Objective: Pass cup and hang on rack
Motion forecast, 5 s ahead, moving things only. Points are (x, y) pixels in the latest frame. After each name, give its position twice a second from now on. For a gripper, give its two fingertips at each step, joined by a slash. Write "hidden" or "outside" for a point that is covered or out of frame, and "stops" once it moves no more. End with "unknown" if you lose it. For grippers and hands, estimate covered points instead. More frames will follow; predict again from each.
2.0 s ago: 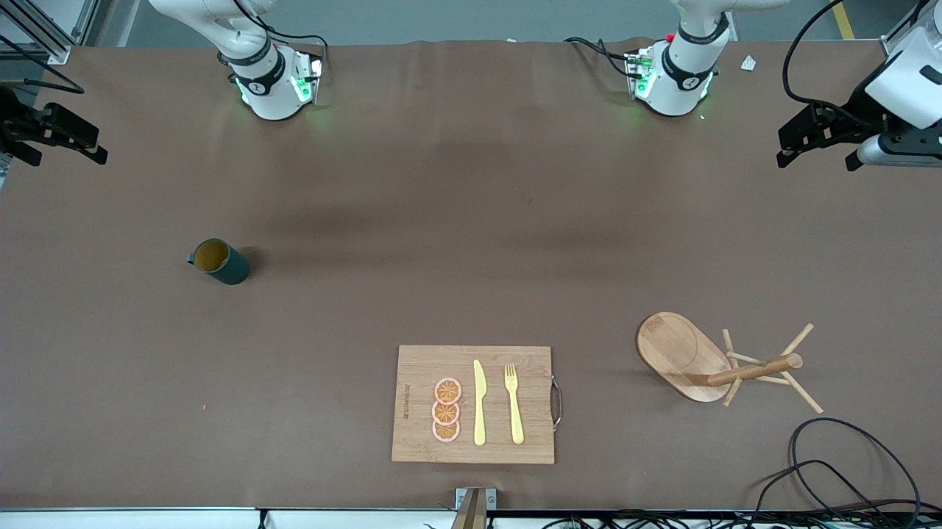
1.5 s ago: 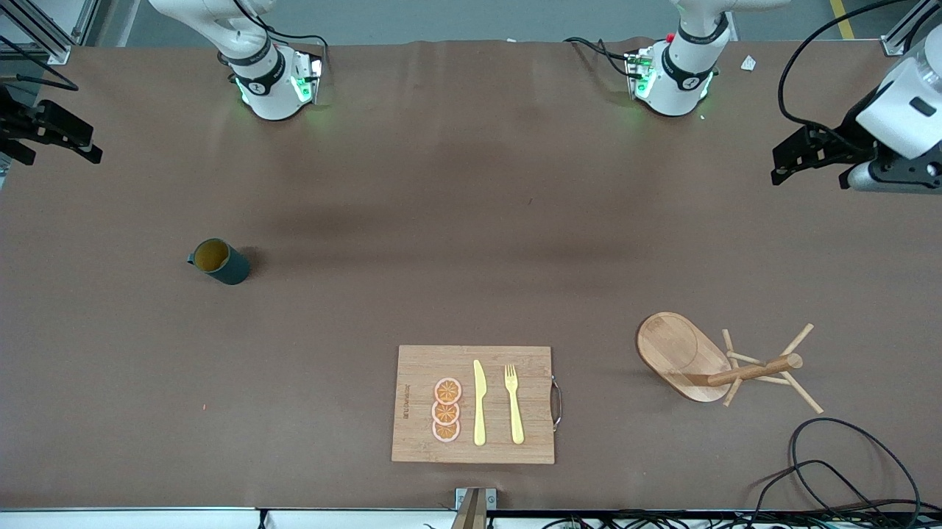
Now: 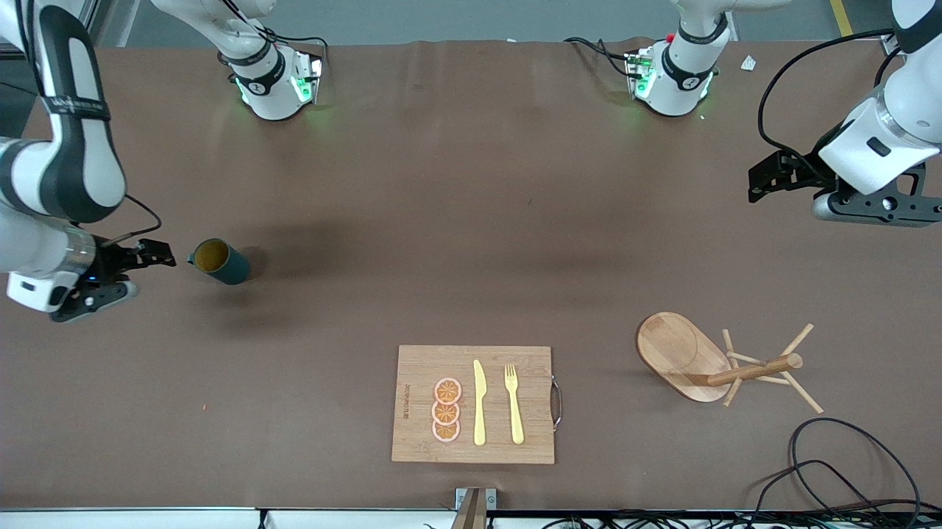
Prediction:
dark teal cup: (221, 262) (221, 262) (221, 262) (228, 261) (276, 255) (324, 249) (382, 243) (431, 241) (459, 242) (469, 252) (472, 254)
robot's left gripper: (752, 198)/(813, 203) (755, 198)/(816, 202) (755, 198)/(816, 202) (756, 198)/(816, 203) (758, 198)/(819, 203) (760, 199)/(820, 203) (760, 199)/(821, 203) (760, 199)/(821, 203) (760, 198)/(820, 203) (759, 198)/(820, 203) (779, 207)/(840, 207)
robot's right gripper: (126, 280)/(169, 262) (163, 282)/(199, 260) (183, 282)/(213, 263) (202, 275)/(205, 273) (209, 271)/(210, 271) (292, 255)/(293, 255) (365, 241)/(367, 241) (417, 241)/(419, 241) (440, 240)/(442, 240) (451, 250)/(453, 250) (455, 251)/(460, 251)

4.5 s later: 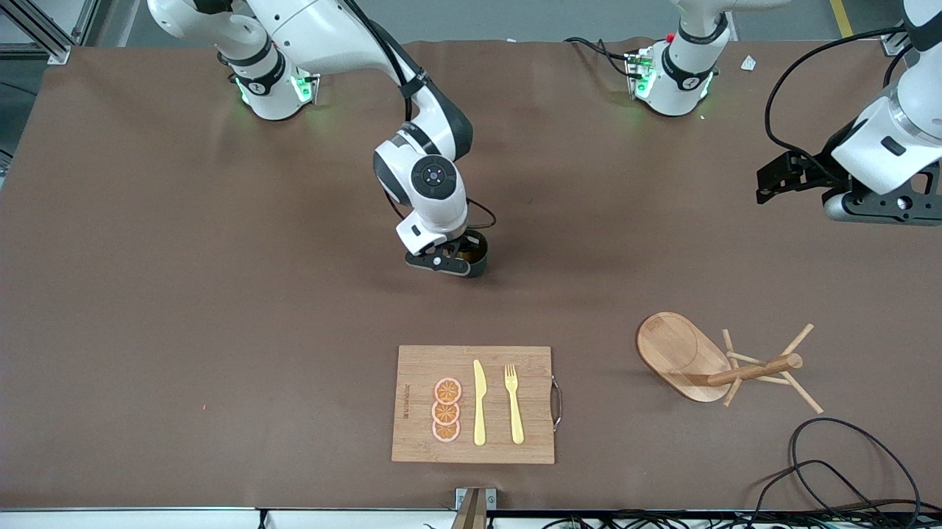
robot's left gripper: (761, 199)/(821, 202) (776, 209)/(837, 209) (720, 246)/(776, 241) (663, 270)/(715, 264) (578, 273)/(625, 263) (512, 261)/(554, 247) (486, 249)/(523, 236) (473, 245)/(505, 234) (469, 247)/(500, 234) (452, 234)/(481, 218) (438, 225)/(465, 208)
robot's right gripper: (451, 251)/(454, 251) (456, 251)/(460, 251) (453, 249)/(473, 252) (432, 251)/(472, 257) (321, 260)/(368, 261) (229, 268)/(278, 266) (115, 249)/(166, 248) (59, 233)/(118, 233) (62, 233)/(121, 234) (79, 231)/(134, 231) (64, 203)/(122, 203)

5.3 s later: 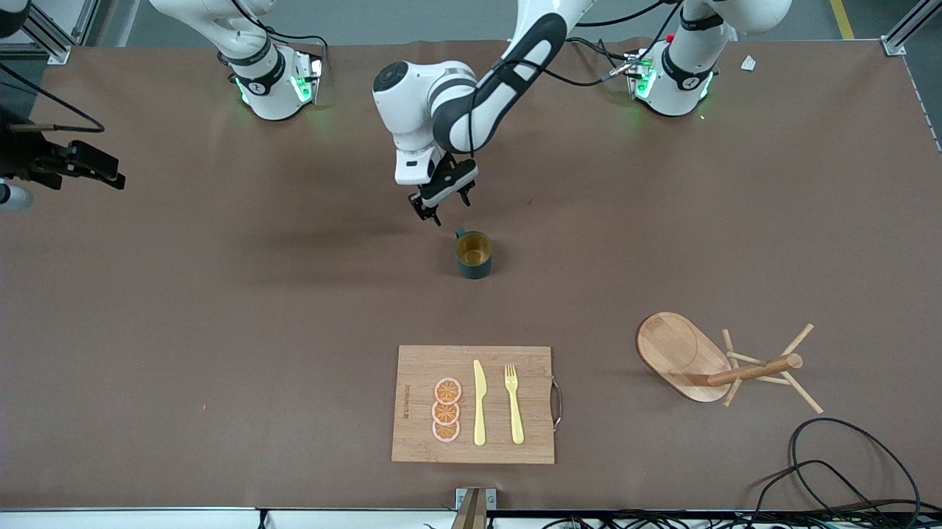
dark teal cup: (473, 254) (473, 254) (473, 254) (473, 254) (473, 254) (473, 254) (473, 256) (473, 259) (483, 266) (538, 283) (610, 295)
robot's left gripper: (439, 222)/(465, 203) (438, 230)/(464, 211) (440, 234)/(466, 216) (440, 241)/(463, 225) (445, 244)/(467, 228) (451, 247)/(470, 233) (458, 245)/(468, 237) (460, 248)/(467, 243) (464, 255)/(472, 249) (514, 269)/(522, 261) (602, 289)/(608, 279)
robot's right gripper: (61, 183)/(120, 183) (51, 157)/(113, 156) (36, 151)/(100, 150) (29, 161)/(94, 160) (32, 159)/(96, 157) (35, 158)/(99, 155) stops

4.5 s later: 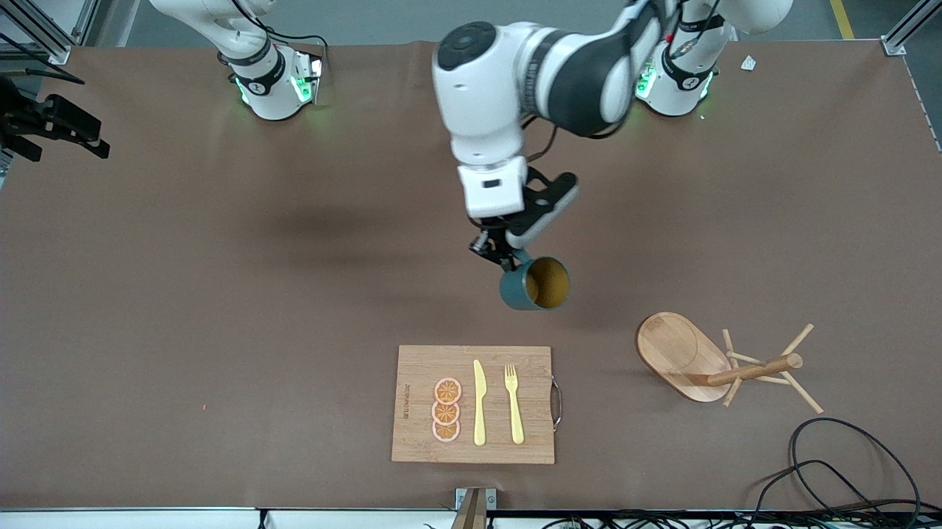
dark teal cup: (534, 282) (607, 295) (664, 308) (695, 323) (696, 341) (703, 351) (701, 352) (701, 353) (709, 355) (719, 355) (727, 354)
robot's left gripper: (511, 268)/(519, 260) (598, 288)/(604, 278) (638, 285)/(644, 275) (694, 309)/(696, 299) (699, 329)/(698, 317) (715, 347)/(712, 335) (716, 347)/(713, 334) (713, 348)/(710, 336) (725, 351)/(722, 339) (732, 352)/(729, 340) (738, 351)/(735, 339)

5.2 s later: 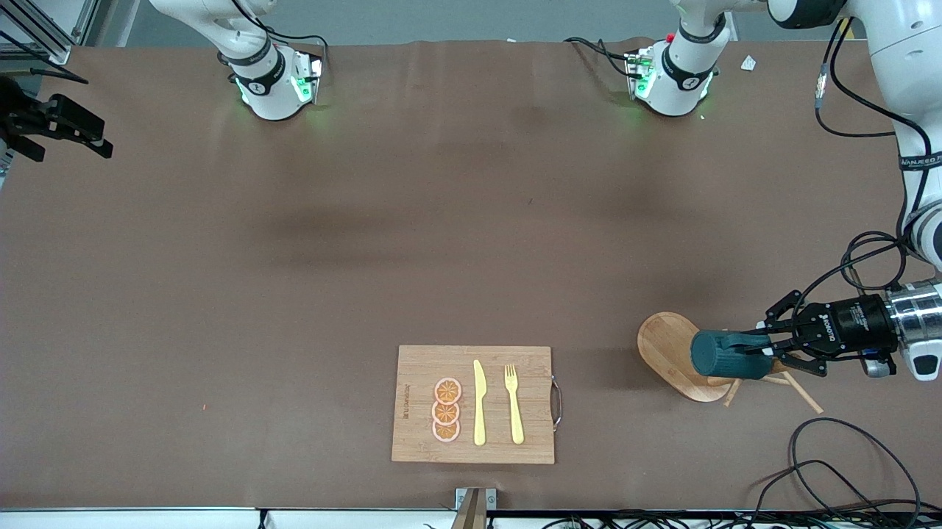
robot's left gripper: (745, 350)/(742, 339) (751, 351)/(748, 340) (749, 352)/(745, 340) (755, 366)/(744, 325) (765, 351)/(755, 300) (765, 290)/(776, 245) (737, 252)/(779, 219) (749, 250)/(802, 226) (754, 237)/(811, 219) (756, 212)/(815, 201) (768, 201)/(827, 192)

